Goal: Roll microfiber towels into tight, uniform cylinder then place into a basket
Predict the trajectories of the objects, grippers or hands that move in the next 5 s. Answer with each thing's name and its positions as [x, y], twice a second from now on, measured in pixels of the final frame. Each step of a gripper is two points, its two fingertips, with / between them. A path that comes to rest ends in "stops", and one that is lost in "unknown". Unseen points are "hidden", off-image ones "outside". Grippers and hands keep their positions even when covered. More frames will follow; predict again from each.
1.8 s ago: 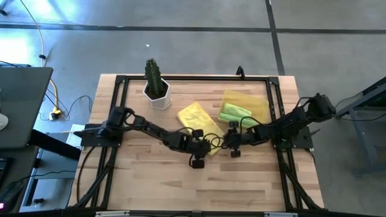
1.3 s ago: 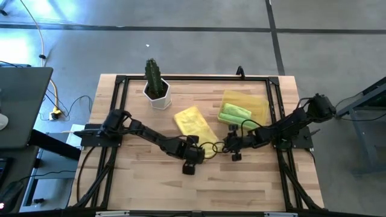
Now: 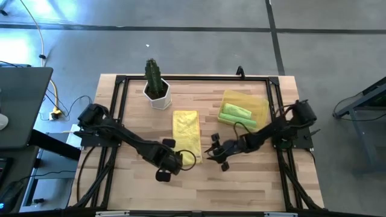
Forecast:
robot's left gripper: [174, 160]/[173, 164] [162, 155]/[162, 158] [169, 151]/[169, 155] [175, 158]/[174, 164] [179, 162]/[178, 168] [181, 162]/[180, 168] stops
robot's right gripper: [206, 158]/[204, 152] [199, 160]/[198, 155] [202, 159]/[201, 153] [202, 162]/[200, 157] [202, 167]/[200, 161] [203, 166]/[202, 161] [203, 166]/[201, 161] [204, 165]/[202, 160] [204, 165]/[202, 162] [204, 165]/[204, 165] [202, 163]/[202, 163]

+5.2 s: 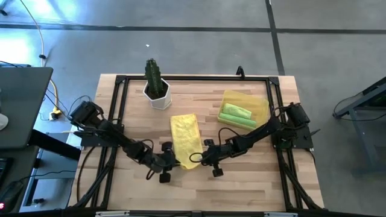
robot's left gripper: [180, 164]/[180, 166] [181, 166]/[180, 167] [181, 164]/[181, 166] [188, 167]/[188, 168] [189, 159]/[189, 160] [190, 164]/[190, 166] [186, 156]/[186, 158] [185, 157]/[185, 159] [185, 157]/[186, 158] [186, 159]/[186, 160] [190, 164]/[190, 165]
robot's right gripper: [201, 162]/[201, 162] [199, 153]/[199, 153] [201, 151]/[201, 151] [203, 149]/[203, 149] [204, 150]/[204, 150] [203, 150]/[203, 150] [203, 150]/[203, 150] [208, 150]/[207, 145] [203, 161]/[201, 155] [200, 158]/[199, 153] [201, 156]/[201, 155]

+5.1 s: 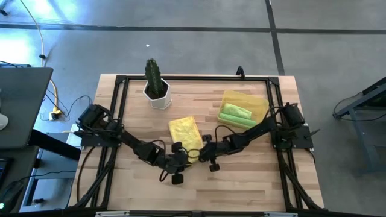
robot's left gripper: [191, 165]/[191, 166] [190, 170]/[190, 172] [189, 161]/[189, 163] [189, 153]/[189, 155] [186, 153]/[187, 155] stops
robot's right gripper: [201, 157]/[201, 156] [202, 158]/[202, 158] [201, 152]/[201, 152] [201, 152]/[201, 152] [200, 152]/[200, 152] [205, 150]/[202, 146] [205, 156]/[202, 152] [204, 156]/[202, 152] [203, 152]/[200, 148] stops

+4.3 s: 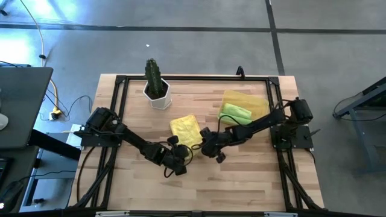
yellow microfiber towel: [188, 137] [188, 138] [188, 138] [188, 139] [193, 138] stops
robot's left gripper: [186, 154]/[186, 156] [186, 154]/[186, 156] [187, 154]/[187, 156] [186, 153]/[186, 154] [192, 154]/[193, 156] [192, 150]/[192, 152] [189, 148]/[189, 150] [192, 152]/[193, 154] [191, 148]/[192, 156] [190, 148]/[191, 155] [190, 152]/[191, 153]
robot's right gripper: [203, 152]/[200, 146] [204, 152]/[200, 145] [204, 150]/[201, 144] [202, 146]/[202, 146] [206, 149]/[206, 149] stops

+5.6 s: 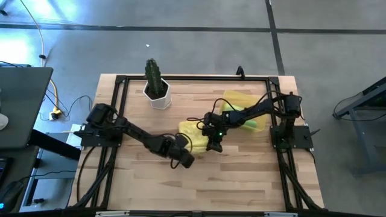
yellow microfiber towel: [194, 137] [194, 141] [195, 145] [195, 146] [195, 146] [195, 147] [195, 148] [197, 148] stops
robot's left gripper: [186, 154]/[186, 154] [187, 160]/[187, 160] [187, 164]/[187, 164] [187, 163]/[187, 163] [188, 162]/[188, 162] [188, 162]/[188, 162] [190, 167]/[190, 168] [187, 167]/[188, 168] [183, 161]/[183, 164] [176, 153]/[176, 157] [159, 134]/[159, 136]
robot's right gripper: [208, 151]/[207, 150] [208, 152]/[207, 149] [215, 164]/[210, 160] [209, 161]/[206, 158] [209, 163]/[205, 158] [208, 161]/[204, 155] [207, 157]/[206, 155] [209, 162]/[209, 162] [212, 161]/[212, 161] [212, 161]/[212, 161] [209, 160]/[209, 160]

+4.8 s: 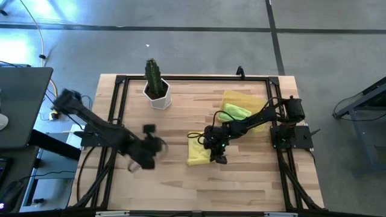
yellow microfiber towel: [200, 148] [197, 146] [196, 145] [197, 144] [199, 142] [200, 141] [202, 141] [203, 145] [202, 142] [203, 140] [204, 139]
robot's left gripper: [165, 147]/[165, 150] [167, 137]/[168, 139] [181, 150]/[180, 155] [189, 158]/[188, 161] [190, 148]/[190, 152] [189, 153]/[189, 156] [192, 156]/[193, 158] [195, 156]/[197, 158] [196, 153]/[198, 154] [200, 151]/[200, 151] [198, 149]/[198, 149]
robot's right gripper: [210, 160]/[210, 160] [206, 159]/[206, 159] [204, 158]/[204, 158] [204, 157]/[204, 157] [204, 157]/[204, 157] [205, 157]/[204, 155] [214, 153]/[211, 148] [215, 163]/[213, 158] [215, 161]/[213, 156] [217, 149]/[215, 145] [218, 146]/[216, 141]

